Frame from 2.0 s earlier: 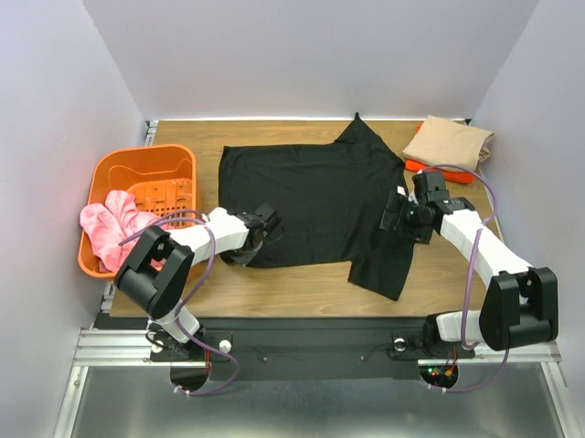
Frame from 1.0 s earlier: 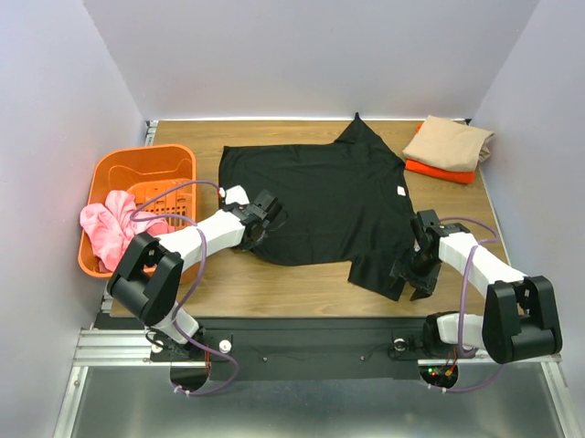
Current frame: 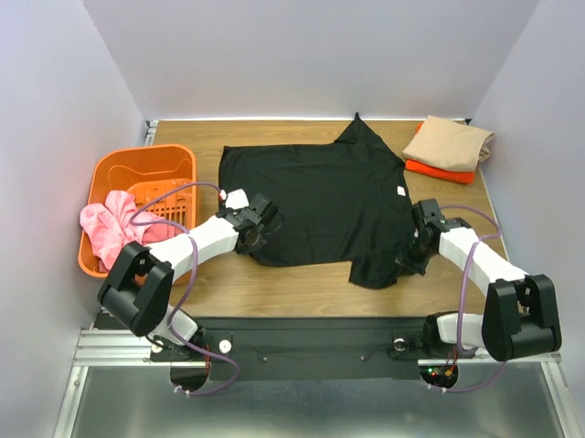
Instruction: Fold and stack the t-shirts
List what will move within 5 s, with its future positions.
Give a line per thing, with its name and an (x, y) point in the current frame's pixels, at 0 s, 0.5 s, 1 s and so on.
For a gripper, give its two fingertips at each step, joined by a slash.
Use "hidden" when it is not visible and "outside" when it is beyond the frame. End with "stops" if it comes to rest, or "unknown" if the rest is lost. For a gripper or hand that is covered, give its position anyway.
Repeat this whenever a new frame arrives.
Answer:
black t-shirt: (322, 204) (320, 200) (320, 192) (319, 186) (318, 182) (318, 180) stops
robot's left gripper: (248, 247)/(250, 246) (243, 242)/(245, 242) (245, 228)/(247, 227) (245, 215)/(246, 214) (241, 210)/(242, 209) (238, 201)/(240, 200) (234, 202)/(235, 201) (228, 191)/(241, 186) (223, 174)/(250, 164) (234, 207)/(262, 200) (235, 214)/(263, 207)
robot's right gripper: (393, 275)/(393, 275) (388, 236)/(388, 236) (381, 196)/(381, 196) (375, 173)/(375, 173) (375, 159)/(375, 159) (381, 162)/(381, 162) (383, 155)/(383, 155) (381, 158)/(382, 158) (389, 159)/(408, 166) (397, 193)/(411, 198) (403, 198)/(413, 201)

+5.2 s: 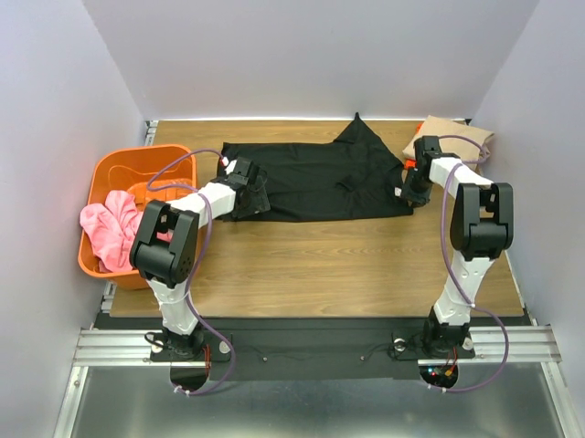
black t-shirt: (316, 178) (325, 186) (339, 198) (353, 209) stops
robot's left gripper: (236, 217)/(263, 210) (233, 226)/(260, 218) (240, 244)/(269, 236) (237, 218)/(266, 209) (244, 219)/(260, 215) (247, 224)/(259, 222) (251, 223)/(254, 223) (244, 226)/(248, 226) (239, 231)/(247, 229) (243, 222)/(257, 219) (244, 228)/(253, 226)
robot's right gripper: (404, 204)/(412, 207) (413, 220)/(413, 220) (427, 242)/(427, 242) (447, 245)/(451, 247) (435, 234)/(450, 243) (430, 225)/(446, 234) (425, 228)/(441, 237) stops

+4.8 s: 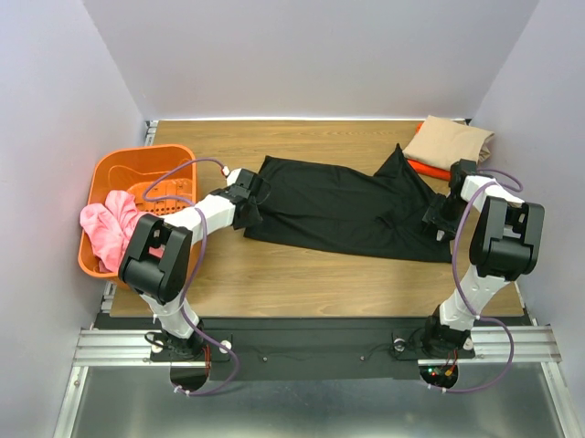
robot's left gripper: (245, 224)/(255, 222) (247, 229)/(250, 228) (245, 232)/(246, 232) (234, 239)/(248, 236) (246, 202)/(271, 196) (278, 224)/(303, 224) stops
robot's right gripper: (424, 232)/(440, 241) (424, 232)/(440, 241) (424, 232)/(440, 241) (424, 232)/(440, 241) (417, 213)/(434, 222) (382, 217)/(399, 222) (386, 221)/(396, 224) (387, 221)/(397, 224) (387, 219)/(395, 222) (390, 220)/(391, 220) (386, 202)/(389, 202)

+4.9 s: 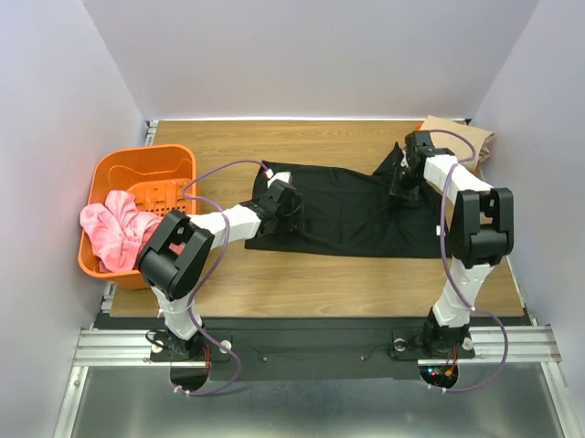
black t-shirt: (351, 211) (351, 211) (351, 211) (351, 215) (347, 234) (346, 241) (346, 241) (345, 244) (342, 251) stops
robot's left gripper: (279, 226)/(303, 225) (278, 226)/(303, 225) (278, 226)/(302, 225) (275, 230)/(299, 228) (266, 251)/(290, 247) (269, 220)/(297, 217) (269, 228)/(296, 229) (266, 237)/(292, 235) (252, 207)/(281, 201) (232, 195)/(255, 191) (238, 199)/(254, 197)
robot's right gripper: (388, 203)/(388, 203) (379, 180)/(393, 185) (386, 196)/(401, 201) (393, 223)/(409, 228) (390, 244)/(406, 251) (392, 213)/(411, 221) (389, 227)/(407, 234) (388, 230)/(406, 237) (386, 235)/(405, 244) (384, 205)/(402, 213) (383, 209)/(401, 217)

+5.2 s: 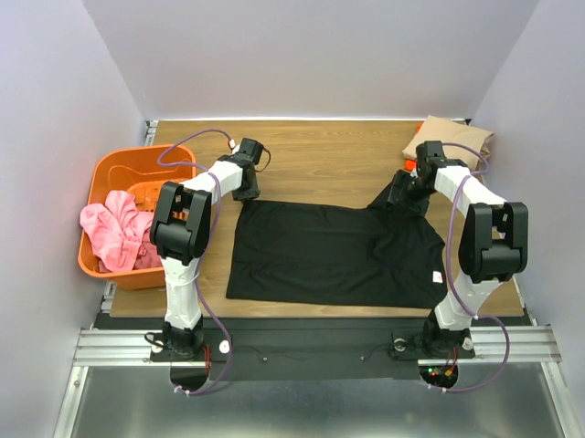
black t-shirt: (341, 253) (341, 253) (341, 253) (341, 253) (341, 253) (341, 253) (341, 253) (339, 256) (338, 263) (338, 267) (338, 268)
robot's left gripper: (243, 199)/(251, 198) (248, 198)/(248, 198) (249, 198)/(249, 198) (249, 198)/(249, 198) (249, 198)/(249, 198) (249, 198)/(249, 198) (248, 196)/(248, 196) (246, 197)/(246, 197) (242, 211)/(242, 211) (239, 222)/(239, 222) (224, 226)/(251, 219)
robot's right gripper: (384, 210)/(402, 218) (395, 175)/(413, 184) (390, 174)/(406, 183) (385, 175)/(399, 182) (390, 179)/(391, 180) (389, 186)/(389, 186) (398, 176)/(398, 176) (406, 199)/(406, 199) (414, 233)/(414, 233) (417, 253)/(417, 253) (407, 253)/(434, 266)

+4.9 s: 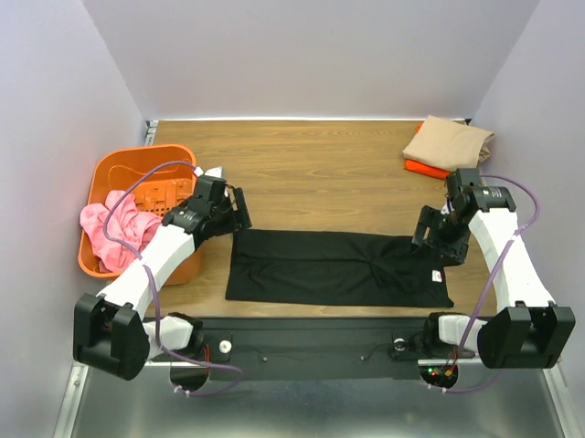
black t-shirt: (338, 268) (338, 268) (338, 268) (339, 269) (342, 269) (340, 269) (338, 268) (339, 267) (338, 257) (323, 241) (323, 231)
robot's left gripper: (223, 228)/(250, 221) (259, 211)/(285, 207) (274, 230)/(299, 227) (275, 230)/(300, 226) (275, 230)/(300, 226) (272, 231)/(297, 227) (291, 208)/(318, 208) (302, 242)/(326, 246) (299, 240)/(324, 244) (281, 245)/(309, 248) (289, 228)/(317, 233)
robot's right gripper: (408, 253)/(434, 266) (403, 246)/(425, 258) (416, 239)/(435, 250) (421, 242)/(427, 246) (440, 246)/(446, 249) (438, 238)/(460, 250) (413, 231)/(431, 243) (407, 248)/(424, 261) (402, 224)/(420, 235) (353, 164)/(372, 171) (351, 153)/(372, 160)

